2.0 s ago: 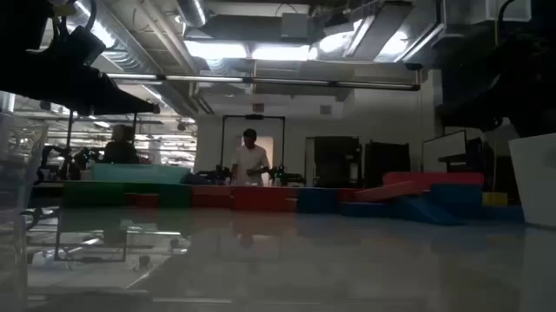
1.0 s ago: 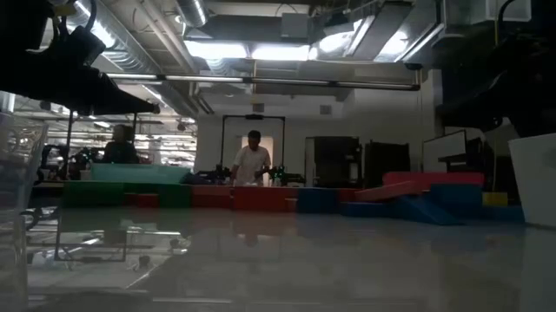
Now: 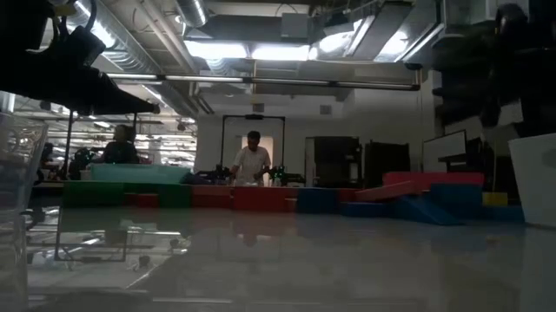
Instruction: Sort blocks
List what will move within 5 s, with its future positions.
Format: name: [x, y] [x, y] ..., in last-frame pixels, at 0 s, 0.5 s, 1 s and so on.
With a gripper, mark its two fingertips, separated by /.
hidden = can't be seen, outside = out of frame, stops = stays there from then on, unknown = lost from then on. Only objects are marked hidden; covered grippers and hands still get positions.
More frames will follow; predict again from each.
flat blue block: hidden hidden hidden hidden hidden hidden hidden hidden [408, 164] [400, 133] hidden
robot's left gripper: [152, 109]/[152, 109] [151, 114]/[154, 103] [151, 114]/[154, 102] [151, 115]/[154, 103] [151, 115]/[154, 103] [151, 115]/[154, 104] [151, 115]/[154, 104] [151, 115]/[154, 104] [151, 115]/[154, 104] [151, 115]/[154, 104] [154, 102]/[156, 89]
robot's right gripper: [435, 64]/[434, 85] [438, 42]/[439, 64] [413, 47]/[420, 60] [447, 152]/[453, 152] [447, 186]/[455, 185] [439, 186]/[447, 185] [440, 189]/[448, 189] [444, 209]/[450, 207] [417, 185]/[420, 185] [394, 132]/[396, 130] [408, 143]/[414, 141]

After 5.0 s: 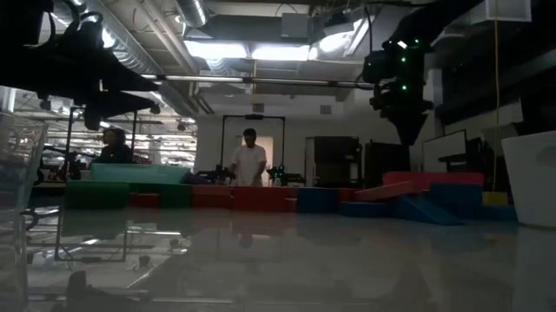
green block: [142, 188] [142, 188] [142, 188] [142, 188] [142, 188] [152, 176] [155, 157] [156, 144] [145, 154] hidden hidden
robot's left gripper: [154, 102]/[156, 89] [143, 111]/[145, 105] [155, 148]/[157, 148] [156, 179]/[157, 180] [150, 194]/[150, 196] [184, 167]/[186, 167] [196, 128]/[201, 128] [150, 145]/[156, 147] [142, 150]/[153, 151] stops
robot's right gripper: [408, 143]/[414, 141] [405, 144]/[412, 142] [388, 139]/[395, 143] [374, 135]/[381, 139] [364, 130]/[369, 135] [357, 124]/[360, 130] [355, 114]/[355, 121] [356, 111]/[356, 117] [349, 115]/[361, 121] [350, 162]/[367, 163] [346, 181]/[365, 182]

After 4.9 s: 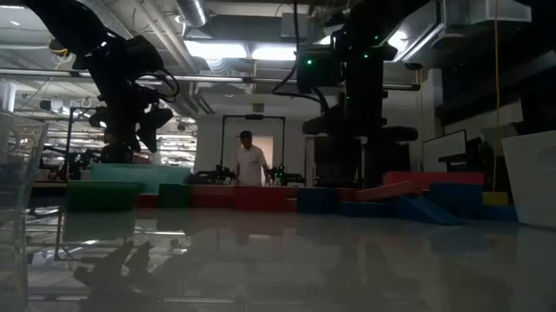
robot's left gripper: [141, 150]/[154, 151] [141, 150]/[154, 151] [141, 150]/[154, 151] [141, 150]/[154, 151] [142, 150]/[155, 151] [142, 150]/[155, 151] [142, 150]/[155, 151] [156, 150]/[166, 149] [178, 110]/[182, 104] [181, 81]/[173, 66] [213, 124]/[206, 115]
robot's right gripper: [350, 181]/[369, 182] [340, 180]/[360, 182] [341, 180]/[362, 182] [343, 181]/[364, 183] [349, 194]/[366, 195] [347, 169]/[359, 172] [417, 83]/[428, 92] outside outside outside outside

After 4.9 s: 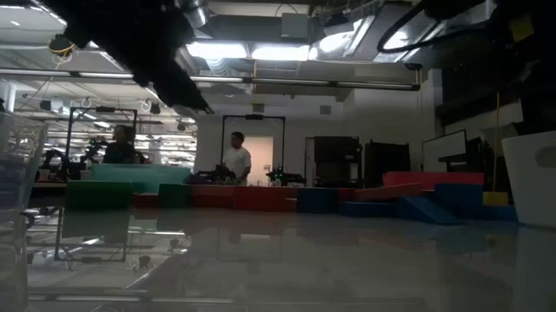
red block: [211, 190] [211, 190] [214, 187] [215, 186] [177, 130] [130, 60] [42, 23] hidden hidden hidden hidden
robot's left gripper: [207, 111]/[200, 100] [215, 167]/[209, 166] [212, 191]/[205, 193] [208, 193]/[207, 193] [225, 126]/[224, 125] [131, 64]/[128, 57] outside outside outside outside [28, 99]/[10, 81]
robot's right gripper: outside outside [437, 18]/[441, 36] [398, 45]/[407, 55] [427, 97]/[437, 100] [447, 144]/[450, 148] [454, 185]/[455, 183] [457, 208]/[458, 204] [453, 209]/[454, 206] [452, 175]/[452, 175] [422, 61]/[425, 73]

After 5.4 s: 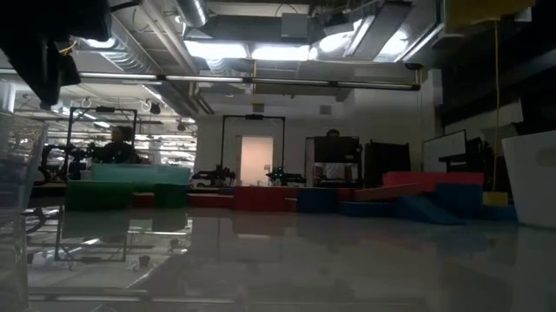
long red block: hidden hidden hidden hidden hidden hidden hidden hidden hidden [43, 191] [72, 151]
robot's left gripper: [54, 104]/[44, 88] [69, 107]/[63, 94] [66, 109]/[63, 95] [56, 118]/[62, 108] outside/[22, 129] outside/[1, 139] outside/[9, 161] outside/[12, 185] outside/[1, 208] outside [65, 158]/[70, 158]

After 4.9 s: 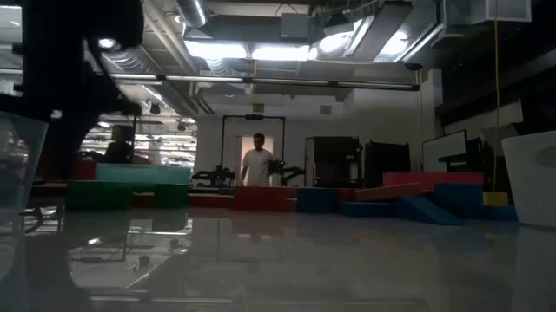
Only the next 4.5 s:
long red block: [64, 168] [54, 86] [1, 37] hidden hidden hidden hidden hidden hidden hidden
robot's left gripper: [57, 172]/[63, 172] [21, 41]/[22, 33] outside outside outside [86, 66]/[90, 43] [159, 82]/[169, 73] [123, 79]/[120, 60] outside outside
robot's right gripper: outside outside [500, 85]/[484, 100] [399, 114]/[399, 120] [388, 123]/[390, 129] [387, 142]/[392, 148] stops

